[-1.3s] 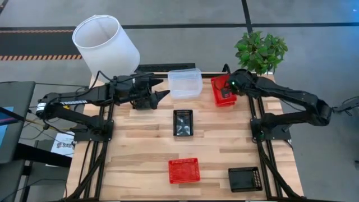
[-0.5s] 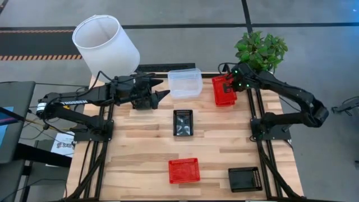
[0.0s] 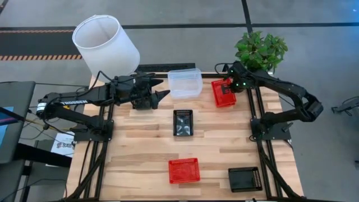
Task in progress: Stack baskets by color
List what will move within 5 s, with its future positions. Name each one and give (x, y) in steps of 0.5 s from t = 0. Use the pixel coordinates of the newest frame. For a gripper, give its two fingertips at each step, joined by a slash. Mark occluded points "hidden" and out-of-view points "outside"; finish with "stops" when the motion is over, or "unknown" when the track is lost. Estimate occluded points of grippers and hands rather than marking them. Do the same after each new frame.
robot's left gripper: (163, 81)/(170, 90) (163, 81)/(170, 90) (163, 81)/(169, 91) (162, 81)/(169, 90) (163, 81)/(169, 90) (156, 101)/(160, 112) (145, 108)/(150, 118) (142, 104)/(149, 113) (147, 100)/(155, 108) (148, 101)/(156, 104) (152, 103)/(152, 103)
robot's right gripper: (230, 90)/(230, 90) (228, 90)/(231, 90) (227, 88)/(233, 88) (230, 89)/(232, 89) (228, 92)/(230, 92) (215, 107)/(217, 106) (201, 127)/(204, 126) (210, 154)/(215, 154) (217, 162)/(221, 161) (221, 160)/(224, 159) (225, 157)/(229, 154)

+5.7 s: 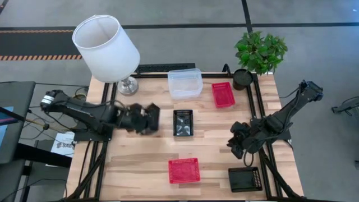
black plastic basket: (149, 120) (175, 118) (180, 117) (182, 120) (184, 124) stops
robot's left gripper: (154, 121)/(154, 121) (179, 120)/(179, 120) (183, 119)/(183, 119) (183, 119)/(183, 119) (181, 120)/(185, 119) (188, 122)/(191, 127) (184, 142)/(184, 142) (182, 139)/(182, 139) (183, 133)/(183, 133) stops
robot's right gripper: (227, 146)/(229, 142) (223, 138)/(225, 134) (223, 138)/(225, 134) (223, 137)/(225, 134) (223, 138)/(225, 134) (224, 139)/(226, 135) (224, 139)/(225, 135) (224, 139)/(225, 135) (224, 139)/(226, 135) (223, 138)/(225, 135) (225, 144)/(227, 140)

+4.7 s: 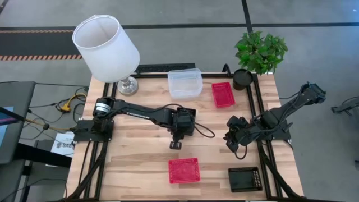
black plastic basket: (245, 180) (245, 180) (245, 180) (245, 180) (242, 176) (223, 156) (190, 119) (186, 118) (186, 115) (186, 117) (186, 120)
robot's left gripper: (183, 135)/(183, 136) (185, 122)/(185, 122) (171, 131)/(171, 131) (168, 125)/(168, 131) (167, 125)/(168, 130) (162, 115)/(164, 120) (157, 111)/(158, 116) (157, 117)/(158, 122) stops
robot's right gripper: (223, 139)/(225, 135) (231, 155)/(232, 151) (242, 170)/(241, 165) (242, 174)/(241, 164) (241, 168)/(241, 166) (229, 150)/(229, 150) (195, 117)/(195, 117) (193, 118)/(193, 118) (193, 115)/(193, 115) (194, 116)/(194, 116) (194, 119)/(194, 119)

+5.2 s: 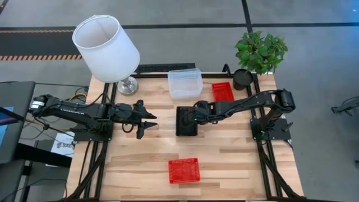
red plastic basket: (184, 171) (184, 171) (184, 171) (184, 171) (184, 171) (184, 171) (184, 170) (183, 169) (183, 169) (183, 160) (210, 121)
robot's right gripper: (194, 120)/(194, 120) (193, 120)/(195, 120) (192, 120)/(196, 120) (187, 127)/(190, 125) (186, 163)/(185, 158) (181, 165)/(180, 155) (178, 167)/(178, 157) (180, 162)/(181, 152) (185, 165)/(187, 157) (184, 156)/(185, 155) (218, 114)/(218, 114)

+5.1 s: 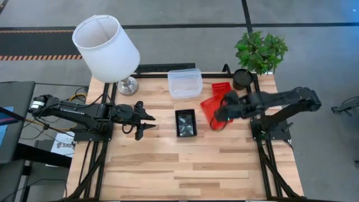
red plastic basket: (217, 112) (221, 95) (223, 89) (222, 91) stops
robot's left gripper: (156, 120)/(156, 125) (156, 110)/(158, 114) (155, 105)/(158, 109) (155, 105)/(157, 109) (155, 105)/(157, 109) (155, 105)/(157, 109) (155, 105)/(157, 108) (155, 105)/(157, 109) (156, 106)/(158, 110) (157, 108)/(158, 112) (145, 103)/(146, 107)
robot's right gripper: (225, 108)/(225, 108) (230, 89)/(230, 89) (231, 84)/(232, 84) (228, 88)/(228, 88) (226, 89)/(230, 88) (225, 90)/(231, 88) (230, 94)/(231, 93) (229, 94)/(231, 93) (225, 91)/(230, 90) (206, 95)/(210, 93) (193, 107)/(194, 106)

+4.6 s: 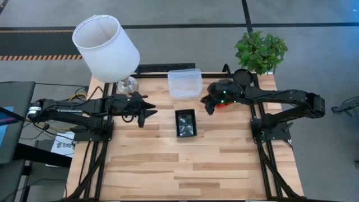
robot's left gripper: (156, 107)/(158, 111) (142, 105)/(143, 109) (136, 109)/(135, 112) (137, 109)/(137, 112) (137, 109)/(138, 112) (133, 101)/(135, 105) (138, 104)/(139, 108) (139, 107)/(140, 112) stops
robot's right gripper: (201, 100)/(203, 98) (195, 107)/(195, 107) (210, 108)/(210, 108) (219, 113)/(219, 113) (224, 114)/(224, 114) stops

